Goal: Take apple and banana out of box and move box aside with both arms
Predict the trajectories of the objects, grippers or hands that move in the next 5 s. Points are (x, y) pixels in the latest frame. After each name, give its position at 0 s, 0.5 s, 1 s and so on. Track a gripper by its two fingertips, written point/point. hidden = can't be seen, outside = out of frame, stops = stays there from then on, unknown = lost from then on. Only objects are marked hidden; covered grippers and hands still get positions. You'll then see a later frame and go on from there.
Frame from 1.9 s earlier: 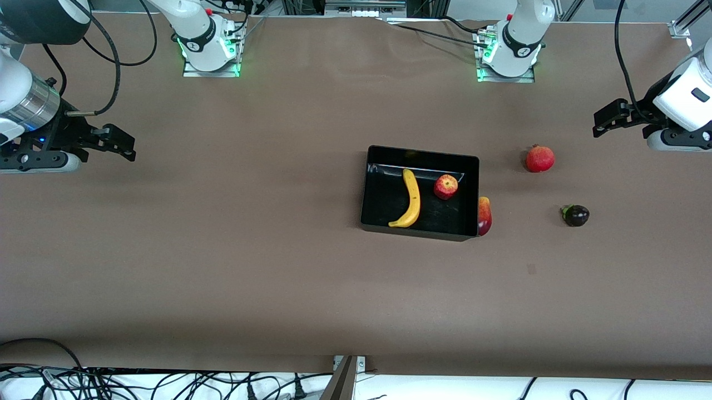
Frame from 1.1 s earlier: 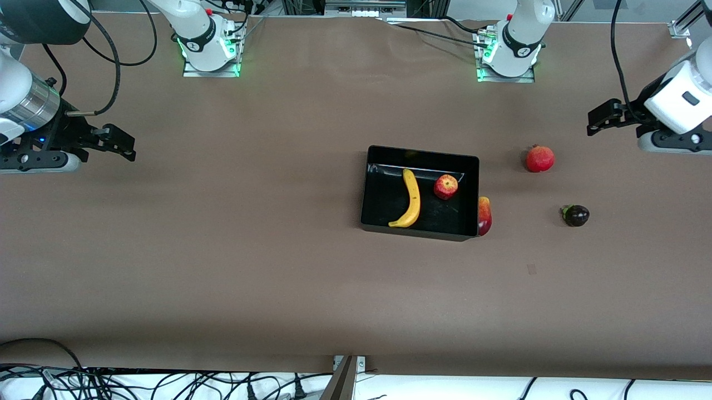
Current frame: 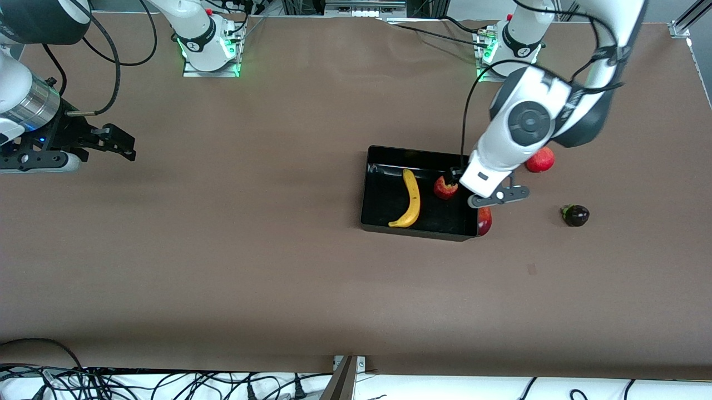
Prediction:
small red-yellow apple: (446, 186) hidden hidden hidden (507, 182) hidden (503, 178) stops
robot's left gripper: (453, 182)/(486, 176) (438, 186)/(466, 176) (432, 191)/(459, 181) (436, 194)/(457, 187) (466, 186)/(490, 178) (516, 180)/(542, 178) (496, 177)/(519, 178) (493, 176)/(522, 177) (502, 188)/(534, 189) (468, 180)/(503, 184) (401, 174)/(430, 182)

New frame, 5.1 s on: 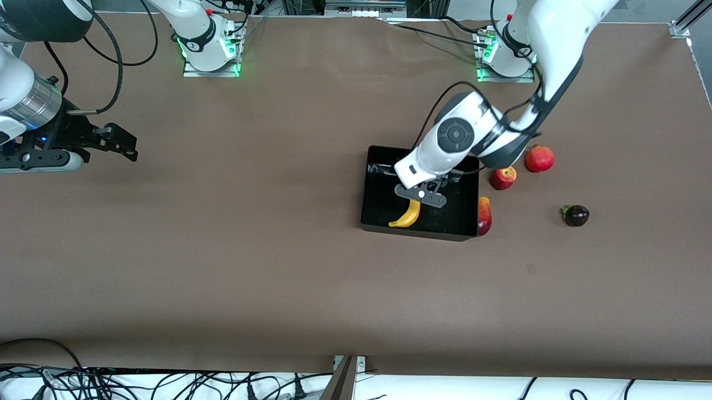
yellow banana: (411, 200) (409, 201) (407, 200) (424, 195) (495, 203) (531, 221) stops
robot's left gripper: (399, 176)/(428, 184) (394, 189)/(420, 198) (405, 194)/(414, 198) (417, 190)/(428, 191) (499, 197)/(512, 196) (543, 220)/(555, 221) (528, 221)/(543, 223) (541, 224)/(575, 228) (571, 202)/(614, 204) (604, 170)/(652, 169) (599, 155)/(644, 153)
robot's right gripper: (90, 158)/(134, 157) (90, 158)/(133, 157) (90, 158)/(133, 157) (90, 158)/(133, 157) (90, 158)/(133, 157) (90, 159)/(133, 157) (90, 159)/(133, 157) (90, 159)/(133, 157) (92, 162)/(135, 160) (138, 174)/(178, 169) (244, 186)/(278, 181)

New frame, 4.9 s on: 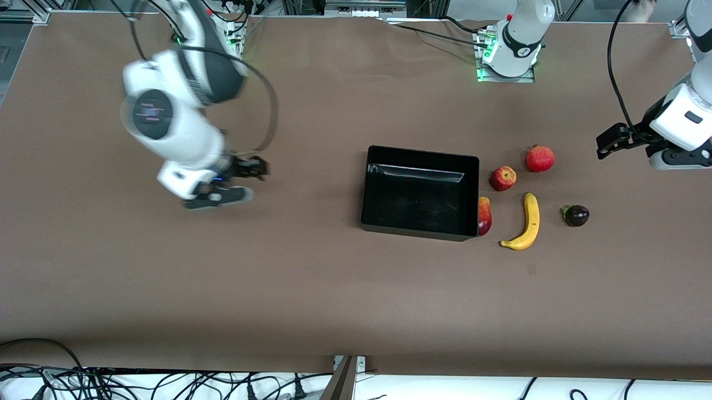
black plastic box: (421, 193) (421, 193) (421, 193) (420, 193) (398, 196) (342, 205) (298, 208) (256, 210) (214, 211) stops
robot's left gripper: (601, 155)/(646, 154) (601, 150)/(647, 149) (606, 142)/(653, 140) (621, 134)/(667, 135) (620, 130)/(666, 132) (620, 130)/(667, 132) (626, 130)/(673, 131) (624, 130)/(671, 131) (622, 130)/(670, 132) (620, 130)/(667, 132) (616, 130)/(663, 132)
robot's right gripper: (225, 183)/(260, 177) (315, 180)/(347, 179) (344, 181)/(373, 183) (357, 187)/(373, 188) (348, 193)/(349, 193) (285, 210)/(286, 210) (224, 223)/(225, 223) (183, 224)/(184, 224) (166, 215)/(167, 215) (168, 209)/(170, 209) (143, 215)/(167, 215)

